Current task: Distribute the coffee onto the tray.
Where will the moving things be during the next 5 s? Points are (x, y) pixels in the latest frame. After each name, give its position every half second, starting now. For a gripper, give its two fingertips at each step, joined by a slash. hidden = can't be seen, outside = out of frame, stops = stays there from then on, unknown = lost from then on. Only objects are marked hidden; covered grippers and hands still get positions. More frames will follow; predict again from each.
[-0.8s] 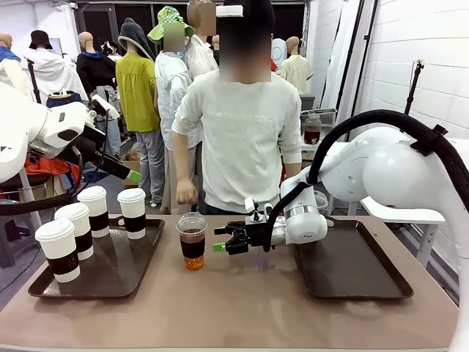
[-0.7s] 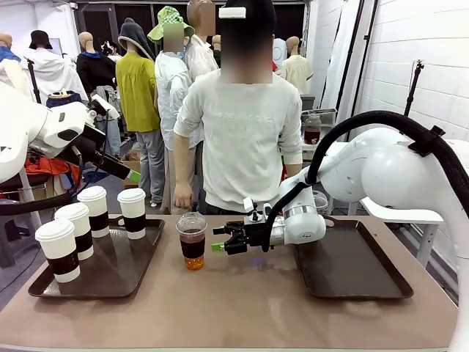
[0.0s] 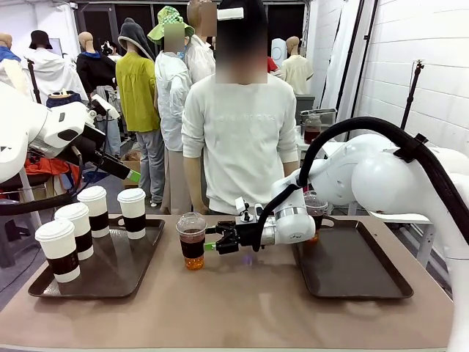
clear plastic cup of coffee: (192, 241) (191, 240) (191, 241) (191, 242) (189, 241) (189, 240) (202, 226) (228, 225) (257, 228) (287, 227) (311, 227)
robot's right gripper: (204, 232)/(203, 246) (198, 234)/(197, 248) (192, 238)/(193, 251) (186, 239)/(187, 253) (182, 242)/(183, 253) (182, 241)/(183, 250) (193, 227)/(194, 236) (220, 226)/(219, 236) (252, 232)/(251, 243) (281, 226)/(279, 236) (304, 228)/(302, 238)

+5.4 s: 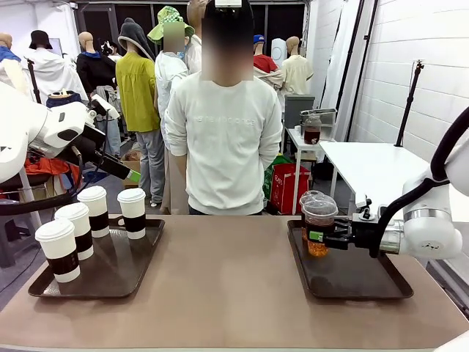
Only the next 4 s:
clear plastic cup of coffee: (319, 225) (316, 231) (317, 240) stops
robot's right gripper: (312, 225)/(309, 234) (309, 230)/(307, 239) (310, 240)/(308, 249) (311, 242)/(309, 251) (316, 245)/(313, 257) (322, 247)/(318, 258) (332, 251)/(327, 262) stops

